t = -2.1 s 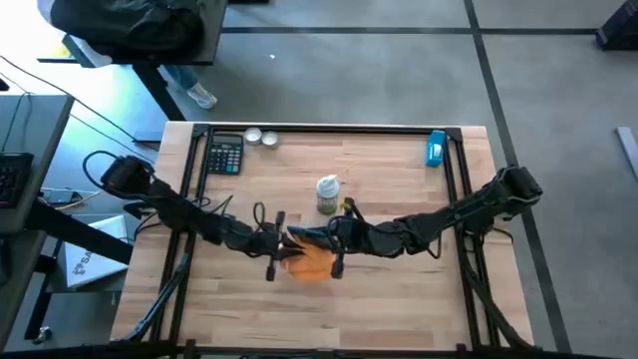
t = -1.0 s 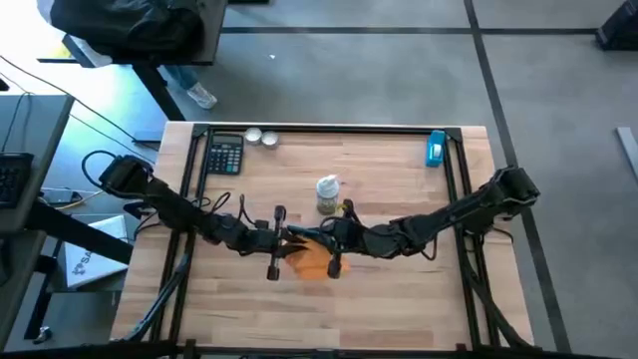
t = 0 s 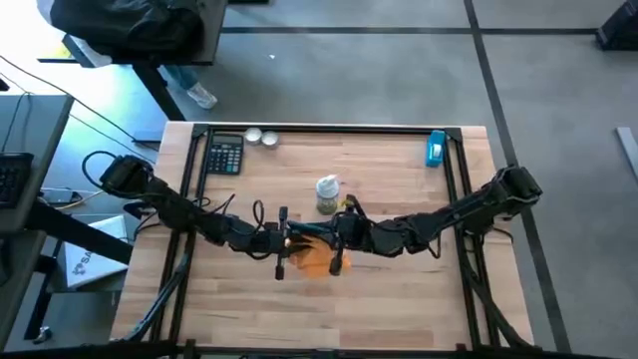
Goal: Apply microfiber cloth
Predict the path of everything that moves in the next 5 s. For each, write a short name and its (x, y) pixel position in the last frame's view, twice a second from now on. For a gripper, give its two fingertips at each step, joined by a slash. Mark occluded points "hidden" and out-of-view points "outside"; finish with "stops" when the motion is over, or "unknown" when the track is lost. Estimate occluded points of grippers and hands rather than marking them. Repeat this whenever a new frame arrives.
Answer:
orange microfiber cloth: (317, 256) (321, 256) (325, 255) (330, 255) (332, 255) (335, 251) (342, 254) (323, 251) (304, 249) (304, 253) (304, 256)
small tablet with dark teal back: (312, 231) (312, 229) (311, 228) (310, 226) (310, 225) (312, 220) (314, 222) (314, 228) (314, 236) (317, 242) (320, 248)
left gripper: (313, 243)/(313, 247) (317, 243)/(317, 247) (319, 242)/(319, 246) (319, 239)/(319, 243) (320, 239)/(321, 243) (327, 238)/(328, 242) (332, 244)/(333, 248) (314, 239)/(315, 244) (295, 234)/(296, 239) (296, 238)/(297, 245) (296, 242)/(298, 250)
right gripper: (306, 225)/(305, 230) (310, 222)/(309, 228) (309, 220)/(308, 226) (305, 220)/(304, 225) (305, 219)/(304, 224) (308, 213)/(306, 218) (311, 214)/(309, 220) (310, 221)/(309, 227) (308, 230)/(308, 235) (311, 237)/(310, 241) (313, 243)/(313, 247)

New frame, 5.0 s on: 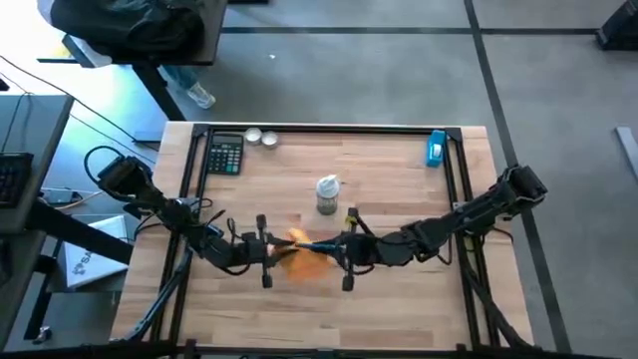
small tablet with dark teal back: (320, 248) (319, 267) (323, 262) (318, 258) (316, 257) (312, 251) (310, 245) (287, 230) (265, 230) stops
left gripper: (296, 242)/(298, 250) (304, 250)/(298, 270) (295, 259)/(293, 277) (293, 255)/(290, 273) (300, 245)/(297, 263) (303, 244)/(300, 254) (303, 241)/(303, 247) (285, 226)/(286, 230) (264, 222)/(264, 226) (260, 224)/(260, 228) (259, 222)/(258, 227)
right gripper: (313, 243)/(313, 247) (312, 265)/(313, 269) (314, 259)/(314, 263) (312, 254)/(312, 259) (310, 253)/(310, 258) (306, 247)/(306, 252) (305, 241)/(305, 249) (310, 244)/(310, 264) (308, 249)/(304, 272) (310, 253)/(305, 271) (308, 257)/(306, 262)

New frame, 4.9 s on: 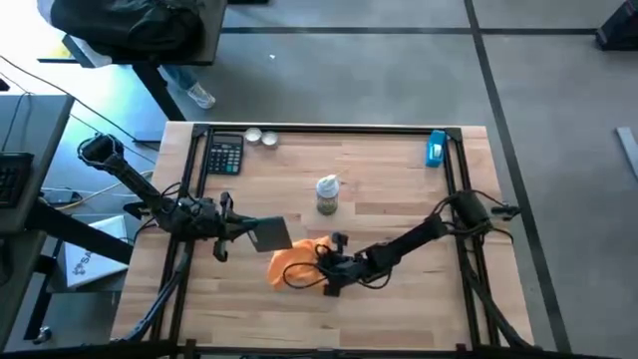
orange microfiber cloth: (301, 263) (293, 256) (285, 248) (289, 264) (287, 268) (279, 251) (282, 252) (281, 257) (281, 257) (286, 252) (286, 252)
small tablet with dark teal back: (265, 234) (266, 236) (266, 237) (266, 248) (266, 249) (263, 244) (260, 252) (258, 254) (256, 251) (256, 247) (259, 242)
left gripper: (258, 221)/(257, 226) (265, 223)/(263, 228) (271, 225)/(269, 230) (267, 235)/(265, 240) (266, 236)/(264, 241) (265, 233)/(263, 238) (262, 242)/(260, 247) (263, 242)/(261, 247) (265, 238)/(263, 243) (265, 231)/(263, 236) (264, 224)/(262, 230)
right gripper: (311, 259)/(309, 264) (297, 247)/(295, 251) (282, 234)/(281, 238) (283, 253)/(282, 257) (278, 256)/(277, 260) (268, 235)/(267, 239) (284, 228)/(282, 232) (282, 244)/(280, 248) (282, 251)/(280, 255) stops

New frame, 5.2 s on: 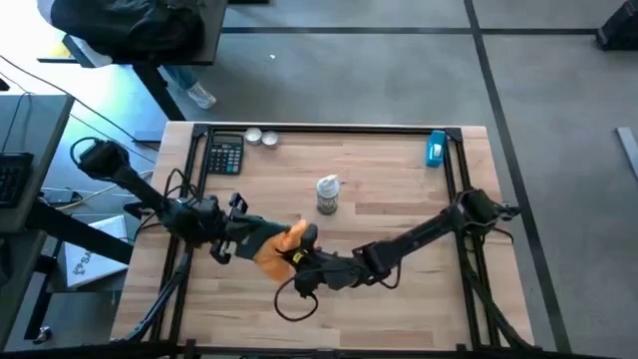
orange microfiber cloth: (283, 252) (286, 250) (291, 239) (288, 254) (294, 269) (295, 260) (301, 253) (304, 241) (308, 245) (314, 253) (316, 260)
small tablet with dark teal back: (260, 239) (270, 225) (259, 235) (258, 235) (258, 232) (258, 235) (258, 248) (257, 256) (267, 260) (280, 263) (287, 268)
left gripper: (263, 220)/(261, 226) (267, 207)/(264, 214) (254, 214)/(251, 220) (253, 213)/(250, 219) (252, 210)/(249, 216) (253, 218)/(250, 224) (259, 242)/(257, 248) (271, 255)/(270, 259) (280, 263)/(279, 268) (290, 270)/(288, 275) (295, 278)/(293, 284)
right gripper: (277, 249)/(275, 253) (279, 251)/(277, 255) (280, 244)/(278, 248) (284, 258)/(282, 262) (289, 267)/(288, 271) (287, 255)/(285, 259) (290, 251)/(287, 255) (297, 246)/(294, 249) (304, 246)/(301, 250) (312, 247)/(309, 251) (313, 254)/(312, 259)

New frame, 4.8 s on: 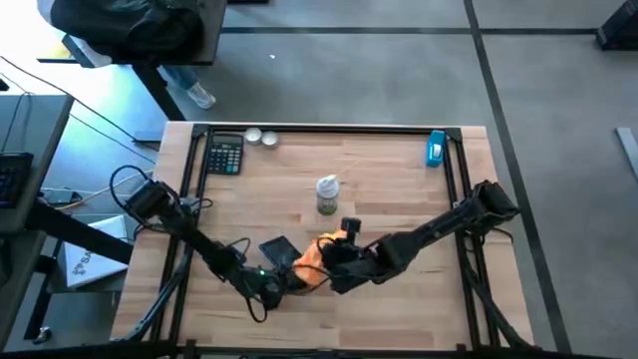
orange microfiber cloth: (317, 258) (316, 264) (315, 267) (319, 266) (319, 265) (312, 264) (296, 264) (288, 261) (289, 254) (290, 248) (290, 249)
small tablet with dark teal back: (287, 264) (285, 272) (281, 270) (281, 267) (282, 267) (283, 268) (284, 269) (286, 270) (289, 272) (292, 274) (293, 276)
left gripper: (295, 274)/(293, 280) (293, 282)/(291, 286) (287, 280)/(285, 285) (279, 272)/(290, 288) (264, 258)/(272, 280) (256, 252)/(253, 272) (264, 258)/(261, 273) (270, 262)/(267, 274) (272, 264)/(270, 274) stops
right gripper: (316, 247)/(314, 252) (310, 262)/(310, 267) (307, 266)/(308, 271) (310, 265)/(311, 270) (311, 264)/(312, 269) (303, 263)/(304, 268) (289, 261)/(290, 266) (281, 257)/(281, 262) (282, 252)/(282, 257) stops

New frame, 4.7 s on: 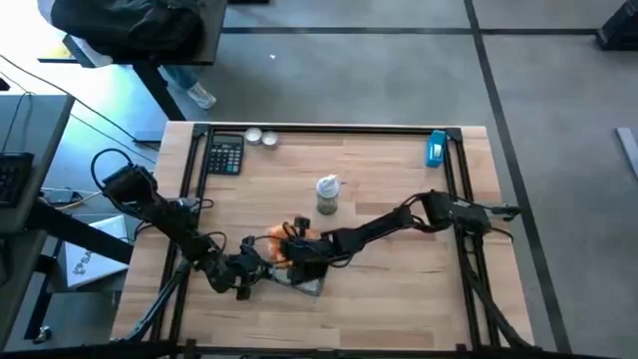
orange microfiber cloth: (290, 245) (290, 251) (290, 256) (288, 281) (286, 275) (288, 280) (293, 288) (286, 262) (298, 282) (323, 297) (297, 258)
right gripper: (283, 244)/(283, 249) (281, 251)/(282, 256) (279, 257)/(280, 262) (281, 275)/(283, 280) (278, 269)/(280, 274) (281, 275)/(283, 280) (285, 281)/(287, 286) (279, 258)/(281, 263) (290, 281)/(293, 286) (312, 298)/(315, 302) (289, 258)/(292, 263)

